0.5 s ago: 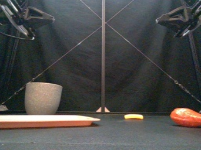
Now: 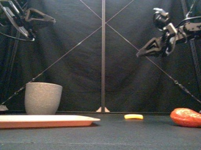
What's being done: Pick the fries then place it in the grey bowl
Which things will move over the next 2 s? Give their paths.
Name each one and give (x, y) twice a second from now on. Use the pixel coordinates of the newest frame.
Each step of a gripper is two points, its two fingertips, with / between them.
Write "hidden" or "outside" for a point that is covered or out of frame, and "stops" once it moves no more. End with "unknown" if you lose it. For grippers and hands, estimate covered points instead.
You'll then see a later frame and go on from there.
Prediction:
yellow fry: (134, 117) (134, 117) (134, 117) (132, 117) (130, 117)
left gripper: (55, 21)/(54, 22) (56, 22)/(55, 24) (56, 27)/(54, 28) (56, 29)/(55, 31) (56, 32)/(55, 34)
right gripper: (137, 55)/(138, 56) (122, 75)/(128, 81) (134, 104)/(131, 102) (131, 108)/(129, 105) (128, 111)/(127, 109)

